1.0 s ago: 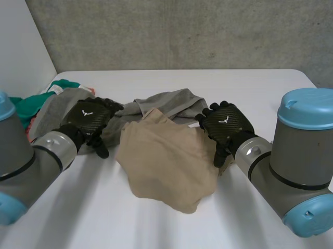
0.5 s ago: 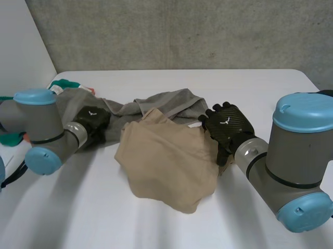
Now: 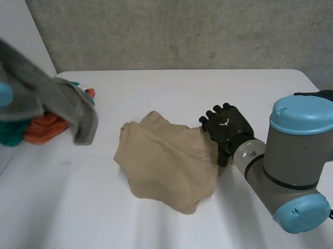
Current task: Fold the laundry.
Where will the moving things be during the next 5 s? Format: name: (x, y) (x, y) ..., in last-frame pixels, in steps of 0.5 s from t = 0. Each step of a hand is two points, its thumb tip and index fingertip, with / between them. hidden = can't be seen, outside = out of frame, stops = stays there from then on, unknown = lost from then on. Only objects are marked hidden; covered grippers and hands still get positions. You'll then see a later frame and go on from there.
tan shorts: (174, 159) (174, 159) (158, 158) (142, 157) (133, 153) (126, 149) (137, 71) (175, 140) (183, 162) (183, 162) (159, 70)
grey towel: (40, 93) (42, 108) stops
left robot hand: outside (102, 143)/(115, 94) (104, 140)/(120, 102) (106, 138)/(124, 109) (96, 129)/(111, 107) (82, 117)/(92, 102) (73, 56)/(78, 40) (101, 142)/(110, 112) (99, 181)/(110, 151) (111, 176)/(122, 157) (55, 30)/(63, 22)
right robot hand: (222, 164)/(202, 121) (245, 140)/(219, 99) (229, 158)/(206, 117) (213, 177)/(193, 136) (200, 161)/(184, 129) (188, 137)/(177, 115) (211, 62)/(199, 39) (247, 170)/(220, 139) (242, 171)/(215, 129) (224, 175)/(208, 148) (264, 47)/(252, 29)

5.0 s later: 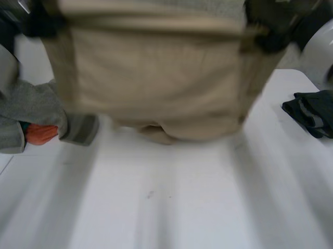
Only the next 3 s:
tan shorts: (159, 70) (131, 89) (130, 109) (146, 131) (150, 132) (156, 137) (174, 177)
left robot hand: (55, 30)/(63, 22) outside outside (102, 201)/(114, 173) (105, 199)/(117, 167) (105, 183)/(117, 161) (96, 236)/(115, 213)
right robot hand: (264, 47)/(252, 29) outside outside (226, 165)/(207, 140) (219, 165)/(199, 138) (223, 159)/(207, 142) (255, 209)/(234, 194)

